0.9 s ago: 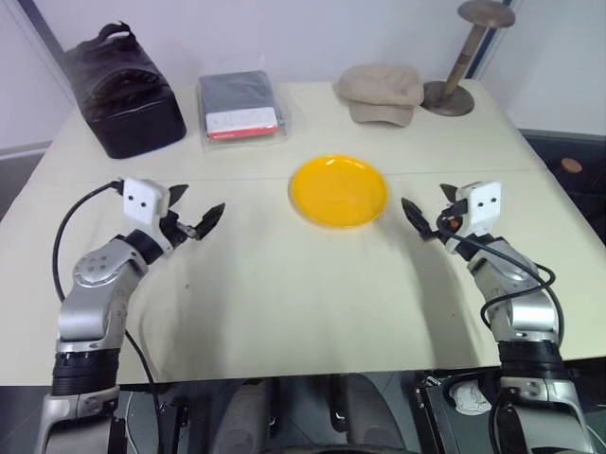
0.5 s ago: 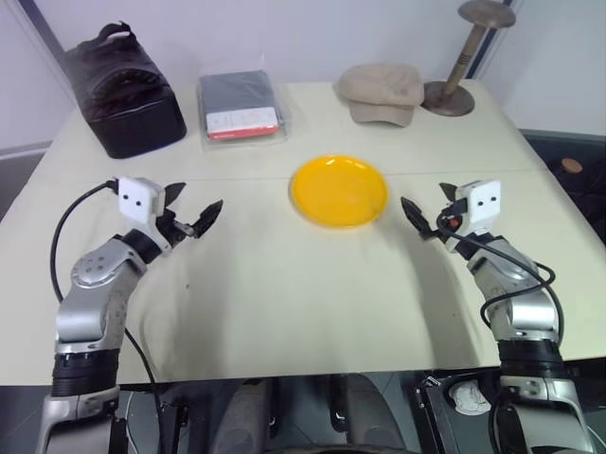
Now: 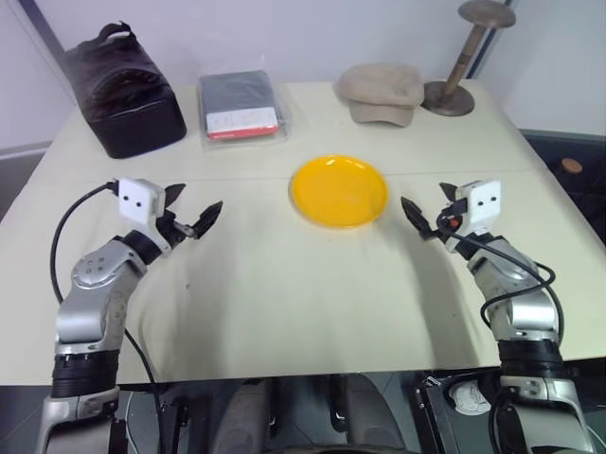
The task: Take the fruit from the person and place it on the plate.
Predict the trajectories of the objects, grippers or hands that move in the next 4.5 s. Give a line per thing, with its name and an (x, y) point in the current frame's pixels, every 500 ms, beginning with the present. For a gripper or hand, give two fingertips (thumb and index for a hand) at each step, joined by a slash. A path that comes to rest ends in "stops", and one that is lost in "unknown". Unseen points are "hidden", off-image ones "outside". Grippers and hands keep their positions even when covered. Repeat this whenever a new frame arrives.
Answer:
yellow toy fruit piece: hidden hidden (446, 124) (428, 120) (425, 126) (428, 127) (419, 128) (384, 144) (354, 173) (335, 191)
left gripper: (187, 184)/(223, 201) (185, 183)/(222, 200) (184, 181)/(222, 198) (200, 131)/(236, 158) (265, 145)/(285, 180) (269, 152)/(289, 187) (265, 155)/(287, 189) (255, 160)/(278, 193) (242, 164)/(268, 194) (234, 165)/(261, 195)
right gripper: (401, 196)/(438, 183) (401, 196)/(438, 183) (401, 196)/(438, 183) (401, 196)/(438, 183) (420, 154)/(465, 141) (398, 134)/(444, 124) (386, 132)/(431, 122) (355, 145)/(396, 134) (330, 160)/(364, 147) (317, 161)/(347, 146)
person's hand: outside outside (449, 105)/(413, 122) (431, 100)/(399, 120) (427, 107)/(395, 125) (430, 109)/(396, 126) (435, 111)/(420, 127) (496, 149)/(492, 158) outside outside

